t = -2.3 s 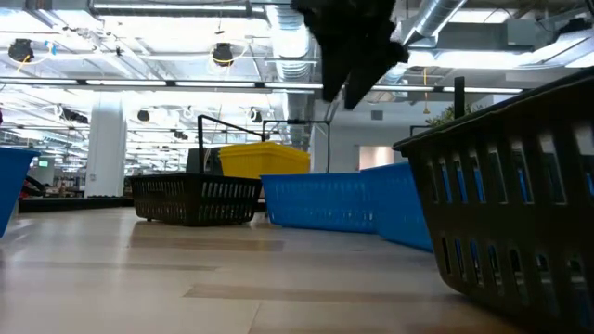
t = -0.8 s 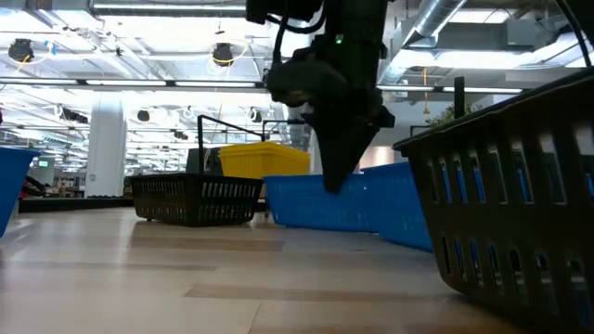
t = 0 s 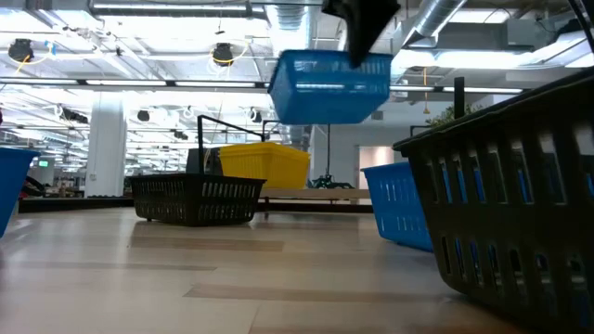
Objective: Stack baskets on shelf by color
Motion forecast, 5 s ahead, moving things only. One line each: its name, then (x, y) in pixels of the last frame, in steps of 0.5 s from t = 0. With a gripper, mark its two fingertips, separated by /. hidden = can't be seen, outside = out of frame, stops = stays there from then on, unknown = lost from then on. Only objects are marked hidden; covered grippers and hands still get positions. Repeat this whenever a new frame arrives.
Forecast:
blue plastic basket: (330, 87) (335, 129) (335, 154) (333, 161) (333, 167) (333, 167) (324, 167) (315, 168) stops
robot's right gripper: (363, 70)/(363, 70) (364, 112)/(363, 112) (374, 138)/(371, 138) (378, 141)/(365, 138) (366, 88)/(371, 93) (371, 140)/(383, 139) (361, 157)/(371, 154) (362, 149)/(372, 147) (283, 107)/(292, 111) (300, 145)/(304, 145) (309, 115)/(311, 116)

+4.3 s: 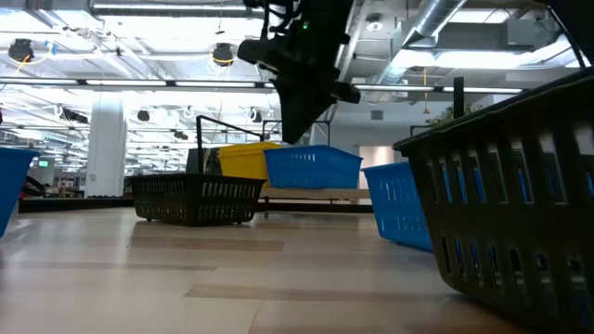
blue plastic basket: (475, 210) (475, 210) (475, 210) (475, 210) (473, 209) (462, 205) (455, 203) hidden (319, 73) (317, 112) (321, 127)
robot's right gripper: (290, 142)/(296, 143) (308, 146)/(310, 147) (364, 31)/(378, 42) (535, 86)/(576, 91) (528, 172)/(562, 177) (532, 206)/(535, 206) (442, 86)/(444, 88) (334, 6)/(334, 7) (334, 86)/(334, 87) (329, 128)/(330, 129) (335, 132)/(336, 133)

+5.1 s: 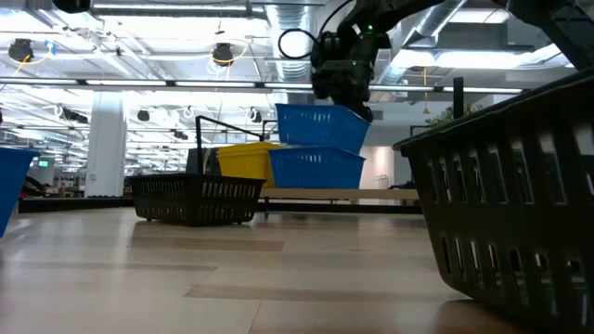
blue plastic basket: (322, 129) (322, 138) (321, 149) (319, 161) stops
black plastic basket: (518, 204) (518, 204) (518, 204) (518, 204) (518, 204) (518, 204) (518, 204) (512, 198) (493, 141) (449, 26) (389, 74)
robot's left gripper: outside outside outside outside outside outside (116, 8)/outside (119, 11)/outside (121, 13)/outside (122, 14)/outside (125, 18)/outside
robot's right gripper: (337, 136)/(338, 137) (339, 139)/(341, 141) (339, 139)/(341, 141) (334, 134)/(340, 141) (376, 41)/(383, 56) outside outside outside outside outside (413, 77)/(413, 77)

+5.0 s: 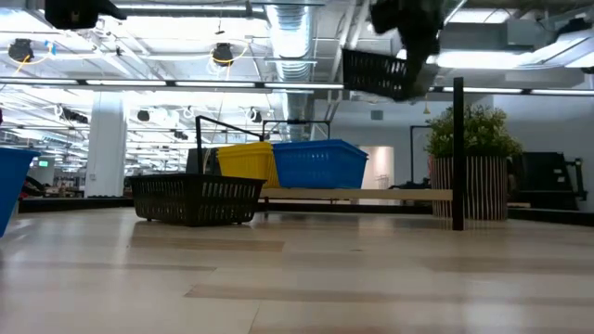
black plastic basket: (389, 74) (390, 115) (400, 145) (406, 159) (399, 165) stops
robot's right gripper: (413, 77)/(413, 77) (406, 111)/(406, 111) (417, 137)/(418, 138) (423, 152)/(423, 153) (418, 154)/(419, 157) (400, 96)/(407, 105) (529, 7)/(532, 28) outside outside outside outside

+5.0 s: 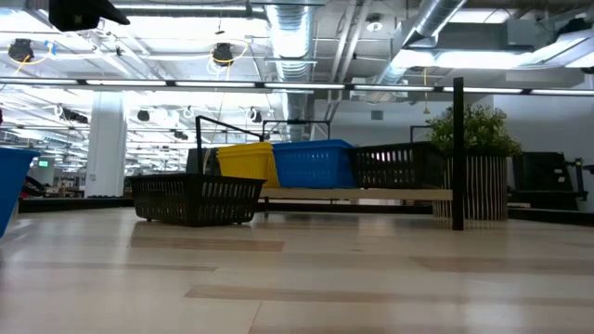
black plastic basket: hidden hidden hidden hidden hidden (374, 98) (373, 107) (383, 122) (386, 126) (387, 118) (391, 117)
robot's right gripper: outside outside outside outside outside (397, 78)/(397, 79) (392, 98)/(392, 99) (404, 109)/(405, 111) (405, 111)/(405, 112) (407, 101)/(407, 103) (424, 102)/(425, 103)

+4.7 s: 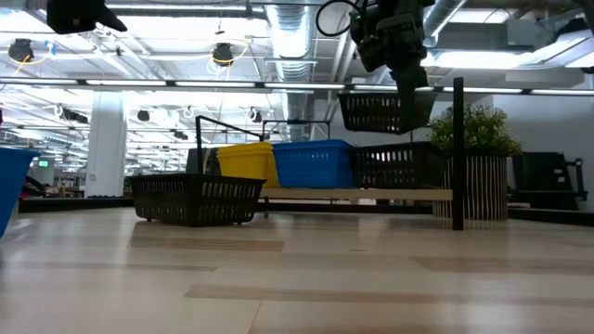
black plastic basket: (387, 112) (393, 121) (399, 129) (400, 146) (400, 160) stops
black plastic basket: (196, 199) (196, 199) (196, 199) (196, 199) (196, 199) (196, 199) (213, 200) (232, 200) (244, 201) (255, 201) (255, 201)
robot's left gripper: (125, 30)/outside (125, 30)/outside (125, 30)/outside (125, 30)/outside (123, 30)/outside (138, 89)/(153, 80) (159, 164)/(174, 162) (179, 166)/(200, 135) (157, 113)/(177, 61) outside outside
robot's right gripper: (407, 99)/(408, 100) (426, 101)/(427, 102) (417, 112)/(417, 113) (417, 117)/(420, 121) (408, 93)/(416, 106) outside/(424, 8) outside outside (321, 39)/(356, 62) (296, 137)/(328, 147) (316, 162)/(348, 167)

